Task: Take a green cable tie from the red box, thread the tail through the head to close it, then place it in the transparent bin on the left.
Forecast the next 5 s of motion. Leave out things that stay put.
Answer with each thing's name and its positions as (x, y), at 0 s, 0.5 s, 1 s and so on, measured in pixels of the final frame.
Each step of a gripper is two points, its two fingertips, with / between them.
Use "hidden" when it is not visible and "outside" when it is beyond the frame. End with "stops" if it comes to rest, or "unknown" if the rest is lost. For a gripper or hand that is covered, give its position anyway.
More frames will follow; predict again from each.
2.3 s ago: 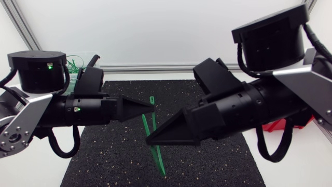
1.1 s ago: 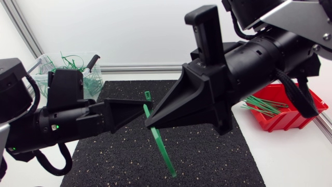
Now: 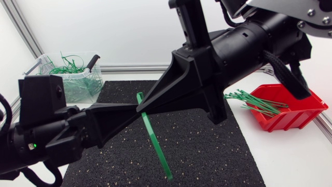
green cable tie: (155, 136) (153, 134) (153, 130) (153, 126) (152, 124) stops
robot's left gripper: (148, 110)/(148, 110) (145, 109)/(145, 109) (147, 107)/(147, 107) (146, 100)/(146, 100) (146, 99)/(146, 99) (146, 98)/(146, 98) (144, 97)/(144, 97) (144, 97)/(144, 97) (144, 97)/(144, 97) (145, 98)/(145, 98) (146, 99)/(146, 99)
robot's right gripper: (134, 113)/(134, 113) (135, 108)/(135, 108) (134, 107)/(134, 107) (134, 104)/(134, 104) (132, 102)/(132, 102) (131, 103)/(131, 103) (135, 99)/(135, 99) (134, 102)/(134, 102) (134, 101)/(134, 101) (133, 101)/(133, 101) (133, 104)/(133, 104)

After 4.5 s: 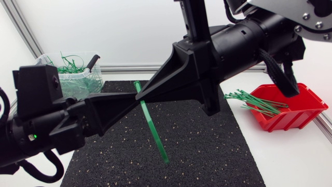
green cable tie: (151, 123) (151, 123) (152, 124) (153, 122) (155, 119) (159, 124) (160, 124) (156, 127) (151, 132) stops
robot's left gripper: (145, 98)/(145, 98) (146, 99)/(146, 99) (147, 101)/(147, 101) (147, 97)/(147, 97) (148, 96)/(148, 96) (154, 102)/(154, 102) (154, 103)/(154, 103) (151, 109)/(151, 109) (149, 113)/(149, 113) (150, 118)/(150, 118) (151, 117)/(151, 117)
robot's right gripper: (133, 101)/(133, 101) (133, 104)/(133, 104) (133, 103)/(133, 103) (135, 101)/(135, 101) (138, 101)/(138, 101) (143, 95)/(143, 95) (144, 92)/(144, 92) (148, 77)/(153, 89) (147, 73)/(157, 94) (141, 83)/(149, 97) (139, 87)/(144, 97)

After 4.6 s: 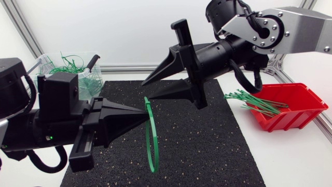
green cable tie: (151, 137) (151, 134) (151, 133) (151, 134) (152, 135) (153, 135) (149, 129) (136, 113) (96, 74) (56, 38) (48, 40)
robot's left gripper: (151, 118)/(151, 118) (151, 116)/(151, 116) (150, 115)/(150, 115) (150, 116)/(150, 116) (149, 117)/(149, 117) (150, 123)/(150, 123) (146, 119)/(146, 119) (133, 105)/(133, 105) (89, 64)/(89, 64) (41, 19)/(41, 19) (39, 40)/(46, 40)
robot's right gripper: (139, 85)/(146, 99) (144, 83)/(149, 94) (140, 93)/(145, 102) (139, 96)/(143, 104) (140, 100)/(140, 101) (138, 104)/(138, 105) (137, 102)/(138, 103) (154, 93)/(167, 106) (193, 79)/(208, 82) (218, 69)/(235, 70) (231, 70)/(249, 71)

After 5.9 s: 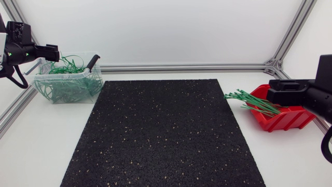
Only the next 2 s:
robot's left gripper: (34, 47)/(60, 51) (32, 62)/(61, 66) (36, 83)/(65, 86) (37, 104)/(67, 106) (38, 113)/(68, 115)
robot's right gripper: (267, 82)/(288, 82) (275, 95)/(296, 95) (269, 106)/(288, 106) (265, 113)/(283, 113) (265, 113)/(283, 113)

